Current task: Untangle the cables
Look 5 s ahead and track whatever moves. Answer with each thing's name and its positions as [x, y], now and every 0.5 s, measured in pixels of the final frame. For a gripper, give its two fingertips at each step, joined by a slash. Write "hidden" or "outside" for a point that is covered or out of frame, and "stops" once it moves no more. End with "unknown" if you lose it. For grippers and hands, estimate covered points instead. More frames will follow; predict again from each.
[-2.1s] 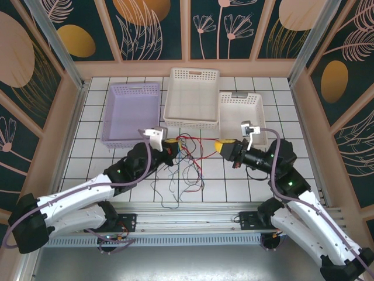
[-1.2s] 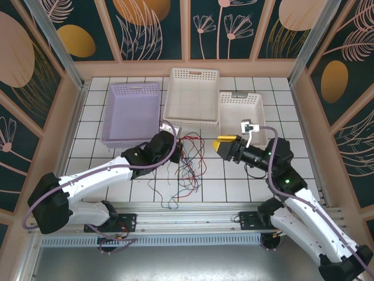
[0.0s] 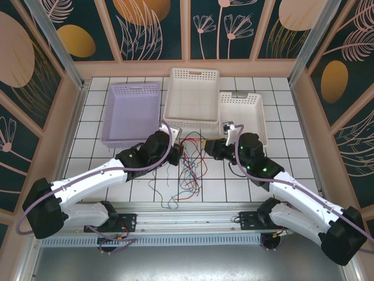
black cable: [191, 157] [193, 157] [193, 157] [196, 155] [204, 149] [224, 128] [235, 113] [243, 100] [247, 104] [245, 113] [240, 125]
red cable: [192, 151] [192, 154] [192, 155] [194, 155] [196, 153] [191, 157] [194, 156] [200, 154] stops
red cable: [188, 172] [189, 174] [189, 174] [190, 174] [192, 173] [189, 173] [185, 171] [181, 168] stops
robot's left gripper: [182, 147]/[182, 147] [184, 150]/[184, 150] [183, 150]/[183, 150] [183, 149]/[183, 149] [187, 148]/[187, 148] [183, 153]/[186, 155] [181, 156]/[184, 157] [165, 136]/[180, 144] [129, 129]/[153, 134] [128, 128]/[152, 132] [132, 129]/[156, 134]
robot's right gripper: [203, 142]/[207, 141] [201, 141]/[205, 140] [204, 141]/[209, 140] [206, 140]/[207, 140] [225, 125]/[225, 125] [249, 107]/[249, 107] [279, 84]/[280, 84] [263, 82]/[263, 82] [257, 85]/[257, 85] [251, 104]/[251, 104] [249, 114]/[249, 114]

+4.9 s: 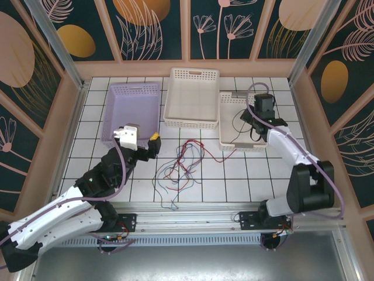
black cable: [173, 181] [173, 181] [173, 181] [173, 181] [173, 181] [173, 181] [175, 178] [180, 172] [186, 167] [192, 160] [202, 151]
red cable: [200, 154] [200, 154] [200, 154] [200, 154] [200, 154] [200, 154] [200, 157] [193, 162] [198, 161] [205, 156] [214, 154]
red cable: [181, 168] [181, 168] [181, 168] [181, 168] [181, 168] [181, 168] [183, 169] [183, 164] [186, 162] [194, 155] [206, 150]
blue cable: [180, 168] [180, 168] [180, 168] [180, 168] [180, 168] [180, 168] [182, 167] [183, 165] [187, 165] [197, 159] [210, 153]
robot's left gripper: [131, 129]/[156, 133] [134, 130]/[158, 135] [143, 131]/[166, 137] [156, 149]/[176, 154] [159, 160]/[178, 164] [162, 164]/[181, 168] [168, 162]/[187, 166] [174, 160]/[178, 161] [183, 160]/[184, 160] [181, 161]/[184, 162] [179, 159]/[181, 160]
robot's right gripper: [250, 113]/[250, 113] [244, 112]/[252, 117] [219, 109]/[230, 112] [199, 159]/[208, 160] [200, 159]/[206, 159] [200, 153]/[201, 153] [200, 139]/[200, 139] [206, 129]/[206, 129] [219, 125]/[220, 125] [226, 117]/[227, 117] [232, 108]/[232, 108]

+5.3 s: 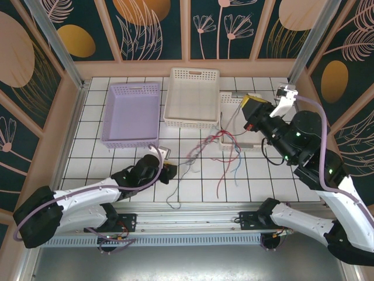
black cable: [207, 146] [229, 144] [221, 144] [216, 147] [214, 148] [213, 148] [212, 148] [211, 148] stops
red cable: [220, 153] [233, 148] [217, 146] [213, 149] [211, 150] [208, 147] [207, 146] [204, 146] [201, 148] [198, 148] [195, 148]
red cable: [213, 146] [232, 140] [220, 142] [215, 146] [215, 147] [214, 146] [213, 146] [212, 147] [210, 149] [209, 151] [208, 152]
blue cable: [219, 149] [235, 152] [223, 153] [217, 156] [218, 157] [219, 157] [219, 156] [218, 156] [216, 156] stops
robot's left gripper: [172, 165]/[176, 166] [173, 167]/[183, 171] [181, 162]/[192, 168] [185, 153]/[192, 161] [187, 155]/[191, 163] [200, 162]/[204, 172] [204, 174]/[209, 187] [194, 163]/[207, 175] [191, 156]/[207, 167] [196, 155]/[202, 159] [196, 158]/[196, 158]
robot's right gripper: [245, 97]/[245, 97] [234, 98]/[234, 98] [217, 102]/[217, 102] [210, 105]/[210, 105] [206, 109]/[206, 109] [205, 107]/[205, 107] [205, 106]/[205, 106] [201, 108]/[201, 108] [192, 116]/[193, 116] [189, 119]/[189, 119] [189, 118]/[190, 118]

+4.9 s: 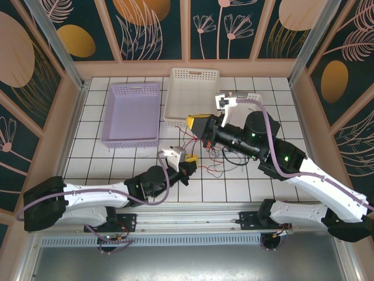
black cable: [209, 152] [212, 144] [215, 136] [221, 131] [236, 138] [234, 142] [220, 145] [211, 150] [210, 156] [209, 158] [208, 159]
red cable: [196, 149] [193, 145] [190, 141] [190, 138] [205, 136] [207, 135] [200, 135] [194, 141] [190, 149] [189, 152] [190, 152]
red cable: [209, 153] [202, 150] [194, 148] [187, 145] [183, 144] [182, 142] [183, 140] [195, 145] [204, 151] [204, 154] [204, 155]
blue cable: [215, 156] [208, 155] [200, 153] [195, 153] [200, 154] [200, 154] [196, 152] [202, 156] [208, 163] stops
robot's left gripper: [197, 157]/[197, 158] [188, 164]/[188, 165] [178, 169]/[179, 170] [160, 159]/[160, 159] [154, 158]/[155, 159] [137, 146]/[137, 146] [139, 142]/[139, 142] [167, 148]/[168, 148] [172, 141]/[190, 147] [188, 141]/[205, 146] [195, 141]/[209, 141]
robot's right gripper: [188, 119]/[188, 119] [214, 106]/[214, 106] [239, 86]/[240, 86] [265, 80]/[265, 80] [316, 85]/[316, 85] [335, 93]/[336, 93] [310, 100]/[310, 100] [247, 112]/[247, 112] [231, 116]/[231, 116] [224, 120]/[224, 120] [218, 124]/[218, 124]

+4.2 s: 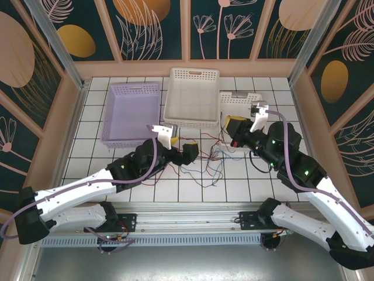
black cable: [209, 157] [208, 159] [207, 160] [207, 160] [215, 154] [225, 144] [224, 130] [226, 129] [206, 159] [200, 166] [200, 166]
red cable: [189, 151] [189, 152] [190, 153] [191, 153] [195, 153] [199, 150] [183, 135] [178, 135] [187, 156] stops
red cable: [204, 153] [204, 154] [204, 155] [204, 156] [203, 159] [201, 166] [188, 160] [188, 162] [190, 171] stops
blue cable: [209, 164] [209, 165] [209, 165] [209, 165] [212, 164] [216, 163] [202, 153] [196, 154] [207, 169] [206, 172] [207, 172]
robot's left gripper: [178, 138]/[197, 143] [190, 143]/[207, 146] [198, 140]/[207, 139] [202, 140]/[202, 140] [187, 144]/[187, 144] [167, 153]/[167, 153] [149, 140]/[149, 140] [143, 137]/[143, 137] [168, 151]/[168, 151] [170, 146]/[170, 146] [168, 147]/[168, 147]
robot's right gripper: [227, 118]/[228, 118] [221, 121]/[222, 121] [216, 125]/[216, 125] [214, 127]/[214, 127] [246, 118]/[246, 118] [266, 111]/[267, 111] [281, 106]/[281, 107] [285, 109]/[285, 109] [213, 125]/[225, 122] [208, 135]/[224, 132] [205, 150]/[213, 149]

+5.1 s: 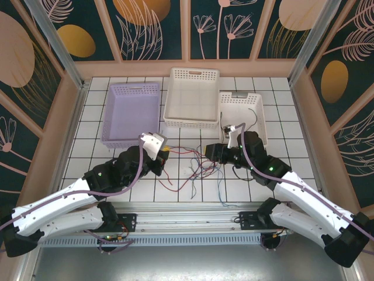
black cable: [200, 166] [200, 166] [200, 166] [200, 166] [215, 162] [229, 158] [232, 150] [235, 142] [236, 133] [234, 119] [234, 112]
red cable: [186, 159] [185, 159] [185, 159] [185, 159] [190, 152] [192, 145] [181, 140] [169, 135] [164, 134] [173, 141] [184, 144]
red cable: [189, 172] [188, 172] [188, 172] [188, 172] [191, 170] [193, 169] [193, 169] [193, 168] [193, 168] [191, 166] [190, 164]
blue cable: [207, 172] [207, 172] [206, 172] [206, 172] [211, 168] [214, 164] [214, 164] [214, 164] [214, 164] [213, 159] [210, 155]
robot's left gripper: [168, 148]/[168, 148] [167, 147]/[167, 147] [167, 147]/[167, 147] [167, 147]/[167, 147] [167, 148]/[167, 148] [152, 147]/[152, 147] [126, 139]/[126, 139] [130, 136]/[130, 136] [148, 141]/[148, 141] [155, 145]/[155, 145] [167, 151]/[167, 151]
robot's right gripper: [205, 149]/[212, 148] [206, 151]/[212, 151] [205, 154]/[209, 154] [207, 154]/[207, 154] [234, 135]/[234, 135] [262, 130]/[262, 130] [279, 124]/[279, 125] [279, 89]/[279, 89] [277, 57]/[278, 57] [272, 32]/[273, 33] [271, 25]/[271, 25]

